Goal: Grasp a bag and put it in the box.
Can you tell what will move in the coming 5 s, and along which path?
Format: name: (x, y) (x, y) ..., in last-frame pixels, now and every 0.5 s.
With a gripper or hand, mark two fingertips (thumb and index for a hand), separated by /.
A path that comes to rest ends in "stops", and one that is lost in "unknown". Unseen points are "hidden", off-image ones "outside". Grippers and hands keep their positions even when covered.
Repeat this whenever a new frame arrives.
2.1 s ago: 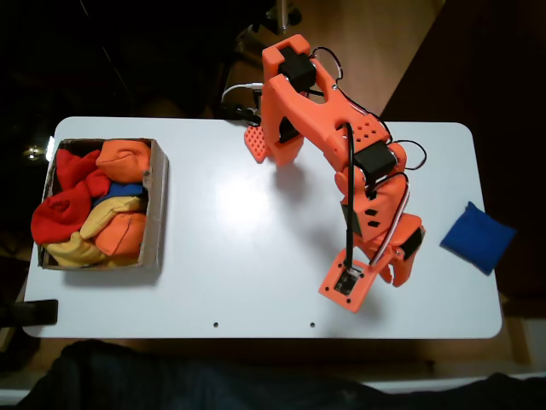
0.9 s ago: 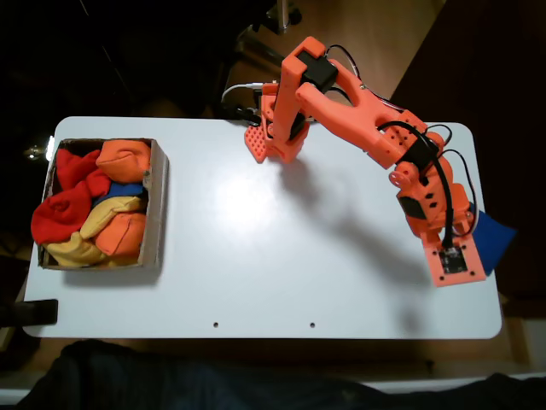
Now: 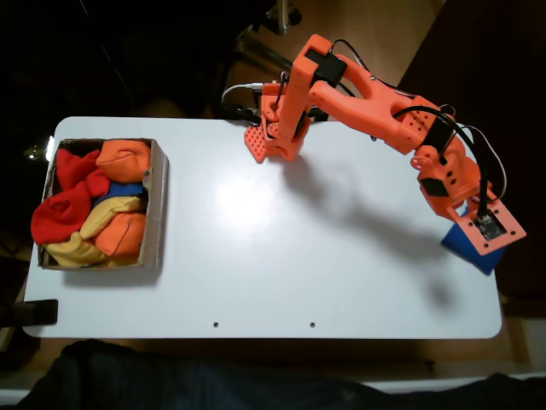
gripper: (468, 223)/(471, 222) (469, 216)/(471, 214) (465, 212)/(467, 210) (472, 207)/(474, 205) (473, 211)/(474, 209) (469, 219)/(470, 217) (480, 223)/(482, 221) (488, 224)/(490, 222) (491, 219)/(494, 217) (485, 217)/(488, 215) (479, 218)/(487, 211)

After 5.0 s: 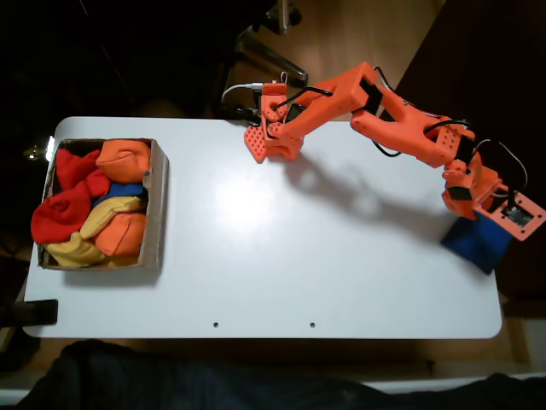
human hand: outside outside outside outside (0, 19)/(0, 0) (0, 10)/(0, 0) (0, 14)/(0, 1) (0, 24)/(0, 7) (0, 28)/(0, 12) (0, 32)/(0, 16) (0, 36)/(0, 20)
gripper: (479, 218)/(487, 211) (473, 220)/(488, 201) (472, 223)/(486, 201) (473, 224)/(487, 202) (473, 224)/(487, 202) (472, 226)/(488, 199) (468, 229)/(488, 198) (466, 238)/(485, 202) (468, 241)/(485, 205) (463, 249)/(480, 211) (462, 251)/(479, 213)

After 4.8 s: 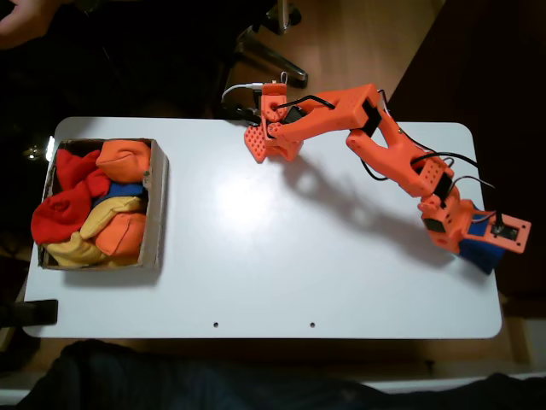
blue bean bag: (479, 238) (479, 238) (479, 238) (479, 238) (481, 237) (481, 237) (478, 237) (474, 237) (463, 237) (456, 236) (461, 233)
human hand: (0, 34)/(0, 19) (0, 38)/(0, 22) (0, 42)/(0, 26) (0, 47)/(0, 31) (0, 52)/(0, 37) (0, 53)/(0, 38) (0, 51)/(0, 35) (0, 46)/(0, 30) (0, 28)/(0, 11) (0, 17)/(0, 0) outside
gripper: (460, 250)/(478, 212) (463, 253)/(481, 214) (463, 254)/(481, 216) (465, 254)/(481, 221) (467, 253)/(480, 226) (469, 250)/(478, 230) (465, 250)/(472, 235) (461, 248)/(466, 237) (454, 244)/(458, 236) (451, 239)/(454, 235) (461, 234)/(463, 231)

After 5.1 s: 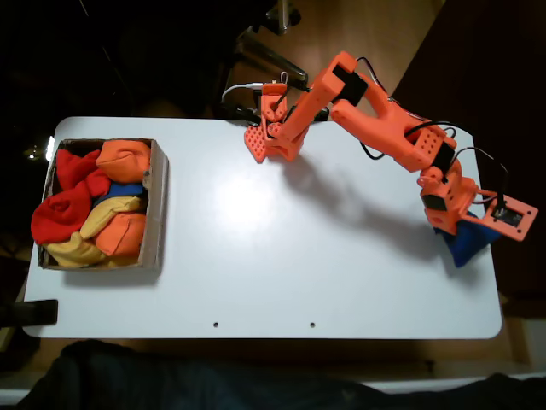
blue bean bag: (465, 231) (467, 222) (462, 220) (446, 226) (426, 240) (403, 251) (379, 254) (354, 258) (323, 247) (292, 235) (260, 222)
gripper: (463, 232)/(465, 228) (462, 221)/(465, 217) (449, 217)/(453, 213) (435, 218)/(440, 215) (409, 226)/(415, 224) (392, 236)/(398, 235) (380, 239)/(385, 239) (350, 237)/(355, 238) (316, 231)/(320, 232) (299, 216)/(302, 217) (271, 204)/(273, 204)

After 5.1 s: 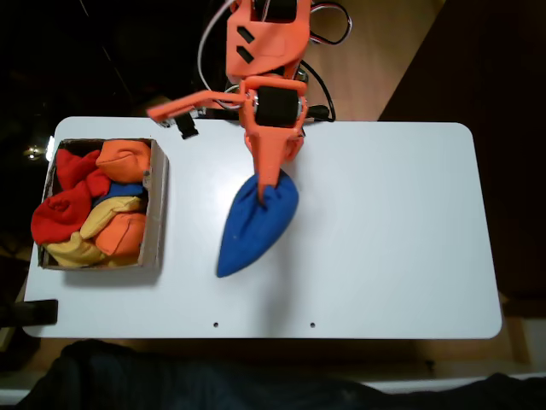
blue bean bag: (256, 220) (194, 194) (137, 165) (81, 131) (43, 99) (19, 95) (16, 119) (22, 140) (39, 158) (63, 170) (88, 183)
gripper: (263, 202)/(264, 202) (212, 186)/(211, 186) (163, 161)/(159, 161) (105, 129)/(99, 127) (65, 96)/(57, 92) (36, 95)/(28, 92) (20, 115)/(12, 112) (29, 139)/(21, 138) (48, 158)/(41, 158) (69, 168)/(63, 169) (92, 180)/(87, 182)

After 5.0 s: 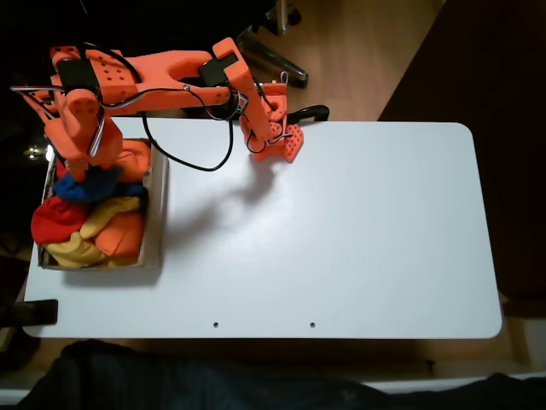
blue bean bag: (88, 183) (90, 189) (89, 194) (92, 199) stops
gripper: (92, 180)/(87, 182) (97, 187)/(92, 189) (94, 190)/(88, 193) (94, 191)/(70, 202) (90, 183)/(43, 199) (90, 178)/(31, 198) (70, 171)/outside (62, 164)/outside (112, 162)/(5, 151) (187, 156)/(102, 128) (250, 148)/(205, 122)

